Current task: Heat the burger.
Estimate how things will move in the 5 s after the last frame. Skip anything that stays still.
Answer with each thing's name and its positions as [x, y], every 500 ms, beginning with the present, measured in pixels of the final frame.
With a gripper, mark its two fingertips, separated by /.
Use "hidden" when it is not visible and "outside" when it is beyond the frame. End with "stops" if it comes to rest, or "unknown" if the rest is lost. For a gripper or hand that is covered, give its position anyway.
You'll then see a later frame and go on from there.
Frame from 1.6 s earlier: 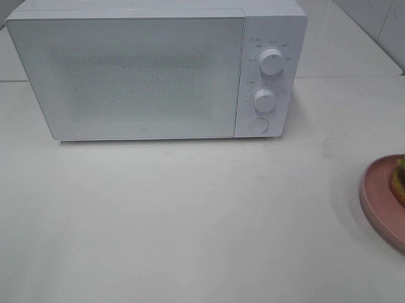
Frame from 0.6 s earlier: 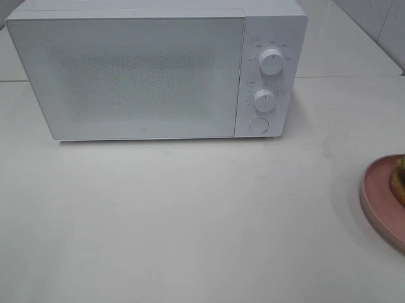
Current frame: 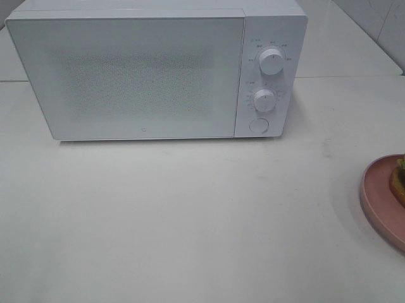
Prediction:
black robot gripper: outside outside outside [354, 124]/[375, 101] [330, 133]/[342, 110] [307, 142]/[309, 118] [287, 153]/[291, 129] [269, 167]/[281, 141] [270, 172]/[281, 150] [285, 170]/[287, 156] [290, 174]/[289, 166]

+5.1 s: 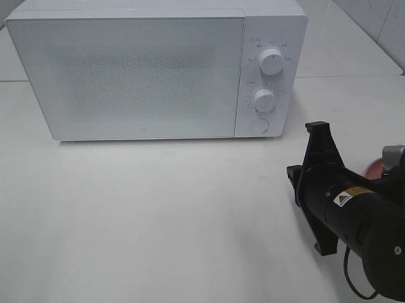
white microwave door: [133, 77] [133, 77] [133, 77] [133, 77] [133, 77] [133, 77] [133, 77] [133, 77] [119, 98] [103, 125] [92, 133]
black robot gripper: [290, 175]/[289, 169] [279, 161]/[278, 154] [269, 148]/[269, 142] [262, 137]/[262, 131] [260, 133]/[260, 128] [259, 131]/[259, 126] [258, 129]/[258, 125] stops

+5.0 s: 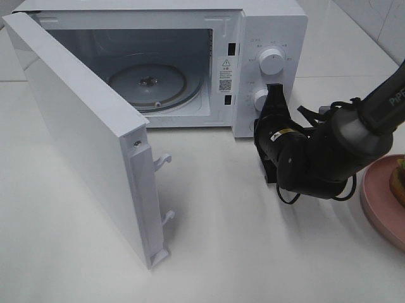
black robot gripper: [258, 127]/[258, 122] [254, 145]/[246, 128] [251, 163]/[235, 135] [259, 182]/[241, 148] [314, 205]/[322, 186] [338, 217]/[358, 202] [341, 222]/[365, 203] [345, 228]/[372, 205] [346, 229]/[374, 205] [345, 230]/[371, 207] [360, 226]/[375, 211]

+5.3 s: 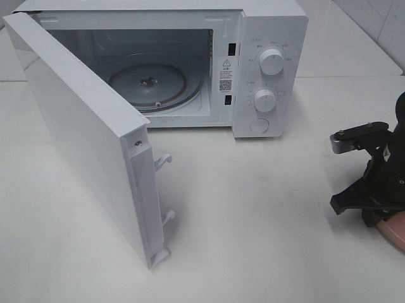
pink plate: [394, 203] [399, 202] [402, 202] hidden hidden [397, 174] [387, 176] [373, 177] [345, 176] [317, 172] [286, 164]
burger: hidden hidden hidden hidden hidden hidden [390, 145] [367, 152] [329, 152] [293, 148] [260, 143]
black robot gripper: [369, 224]/[377, 213] [384, 226]/[390, 216] [396, 224]/[399, 215] [401, 216]/[404, 208] [401, 211]/[404, 205] [396, 211]/[397, 203] [391, 212]/[392, 202] [384, 213]/[385, 203] [363, 213]/[363, 202] [340, 212]/[340, 201] [316, 204]/[317, 194]

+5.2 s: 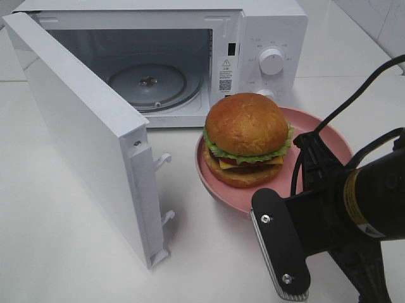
pink plate: [273, 161] [267, 155] [265, 159] [248, 157] [217, 137] [197, 130] [183, 123] [166, 113] [156, 98] [153, 88] [154, 82]
burger: [247, 140] [240, 135] [237, 142] [222, 142] [195, 123] [174, 117] [160, 109] [144, 99] [133, 82] [131, 71] [134, 65]
black robot gripper: [306, 201]/[308, 191] [310, 187]/[311, 177] [316, 184]/[317, 175] [301, 178]/[302, 169] [263, 152]/[265, 144] [238, 138]/[239, 130] [223, 128]/[224, 120] [203, 117]/[204, 109] [185, 102]/[186, 94] [176, 92]/[177, 85] [170, 89]/[171, 82]

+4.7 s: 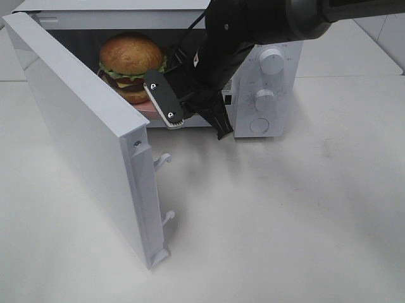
black robot gripper: [173, 91]/[174, 83] [168, 88]/[169, 81] [164, 90]/[165, 82] [161, 91]/[162, 80] [164, 102]/[163, 72] [172, 120]/[167, 64] [178, 121]/[175, 57] [193, 123]/[191, 56] [217, 133]/[218, 57] [258, 158]/[271, 95] [302, 182]/[331, 132]

